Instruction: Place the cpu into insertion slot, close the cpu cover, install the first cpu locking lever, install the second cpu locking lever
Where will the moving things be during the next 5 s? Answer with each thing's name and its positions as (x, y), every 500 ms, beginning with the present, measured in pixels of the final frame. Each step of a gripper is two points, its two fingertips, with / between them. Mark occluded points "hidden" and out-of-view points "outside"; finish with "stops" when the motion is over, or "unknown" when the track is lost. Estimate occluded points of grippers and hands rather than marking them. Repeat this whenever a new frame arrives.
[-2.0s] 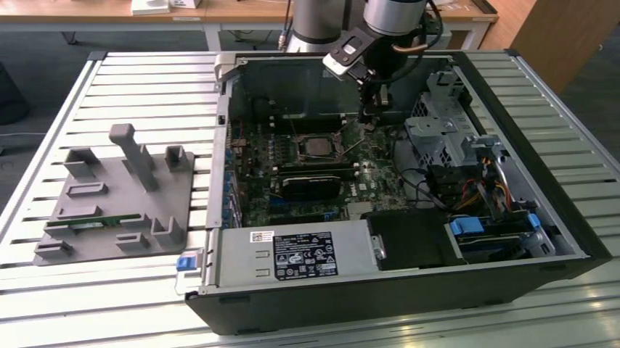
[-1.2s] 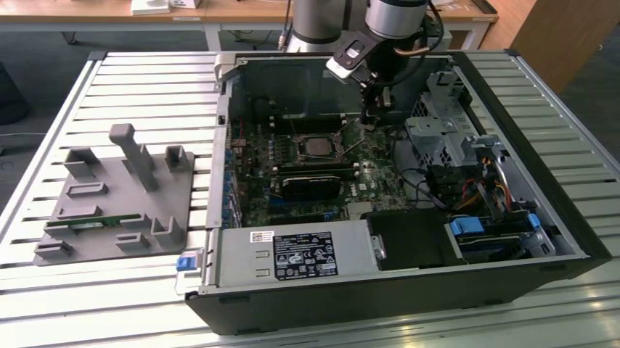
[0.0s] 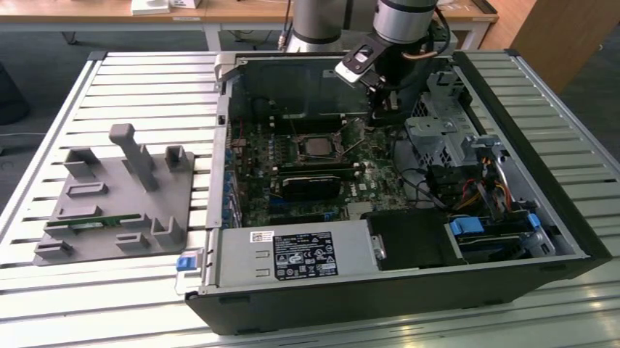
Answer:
gripper: (372, 131)/(372, 131) (372, 134)/(372, 133) (371, 135)/(371, 135) (368, 135)/(368, 135) (364, 135)/(364, 135) (363, 135)/(363, 135) stops

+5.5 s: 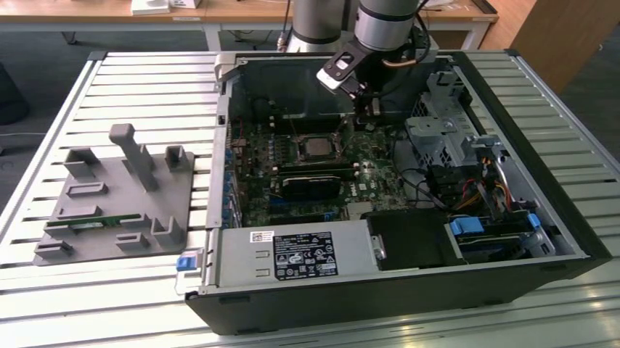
gripper: (357, 136)/(357, 136) (356, 136)/(356, 136) (355, 136)/(355, 136) (353, 136)/(353, 136) (352, 136)/(352, 136) (351, 136)/(351, 136) (349, 136)/(349, 136) (348, 136)/(348, 136) (346, 137)/(346, 136) stops

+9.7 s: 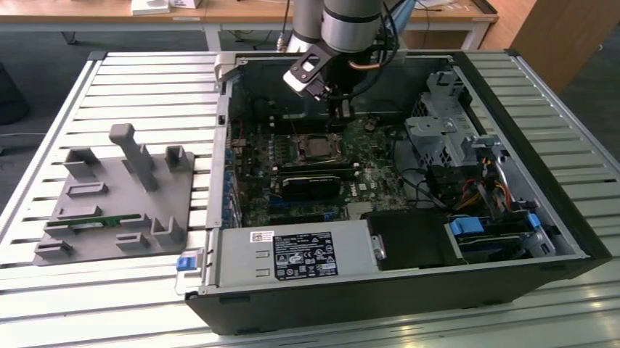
metal cpu locking lever: (333, 140) (333, 140) (332, 141) (331, 141) (330, 142) (328, 143) (326, 145) (325, 147) stops
gripper: (332, 138)/(332, 138) (332, 138)/(332, 138) (331, 138)/(331, 138) (328, 139)/(328, 139) (327, 141)/(327, 141) (323, 143)/(323, 143) (318, 145)/(318, 145) (317, 147)/(317, 147) (316, 149)/(316, 149) (314, 149)/(314, 149) (311, 150)/(311, 150)

